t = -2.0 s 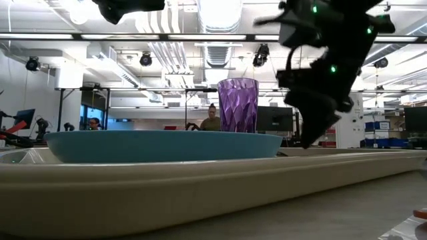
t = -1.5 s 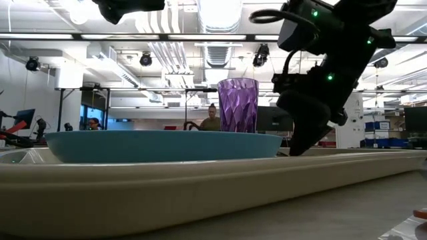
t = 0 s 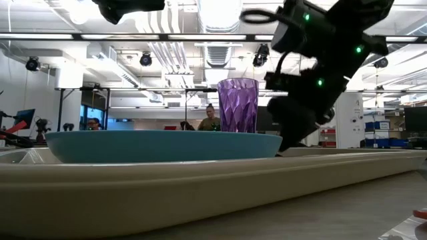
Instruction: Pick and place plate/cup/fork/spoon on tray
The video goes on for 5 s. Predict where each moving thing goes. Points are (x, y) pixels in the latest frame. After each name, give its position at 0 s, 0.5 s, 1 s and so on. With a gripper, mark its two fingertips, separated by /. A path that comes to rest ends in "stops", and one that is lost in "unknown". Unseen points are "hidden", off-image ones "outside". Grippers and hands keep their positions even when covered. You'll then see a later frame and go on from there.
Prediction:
left gripper: (115, 23)/(162, 7) (115, 23)/(162, 7) (114, 23)/(162, 5) (110, 7)/(150, 0) outside outside outside outside outside outside outside
right gripper: (277, 153)/(288, 147) (287, 101)/(331, 95) (308, 8)/(388, 43) (410, 28)/(426, 40) (421, 100)/(426, 107) (426, 143)/(426, 147) outside outside outside outside outside

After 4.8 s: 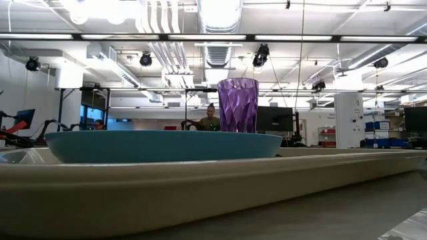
metal fork with red handle: hidden hidden hidden (408, 122) (375, 78) (333, 91) (335, 122) (333, 143) (330, 152) (327, 157) (327, 157)
right gripper: outside outside outside outside outside (314, 97)/(321, 97) (318, 126)/(322, 126) (311, 148)/(315, 148) (309, 155)/(313, 154) (302, 151)/(307, 150) (274, 105)/(286, 100)

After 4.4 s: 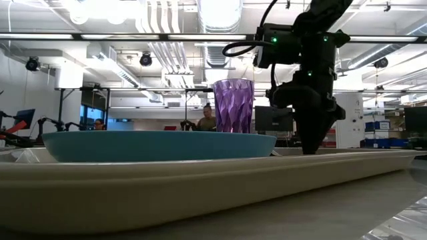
left gripper: outside outside (91, 11)/(97, 8) (76, 31)/(86, 11) (74, 49)/(88, 14) (95, 50)/(100, 38) (105, 50)/(105, 47) stops
right gripper: (307, 159)/(312, 158) (280, 122)/(288, 119) (275, 46)/(294, 56) (302, 29)/(313, 55) (329, 31)/(336, 58) (361, 8)/(353, 40) (367, 4)/(354, 42) (363, 11)/(351, 53) (361, 18)/(349, 62) stops

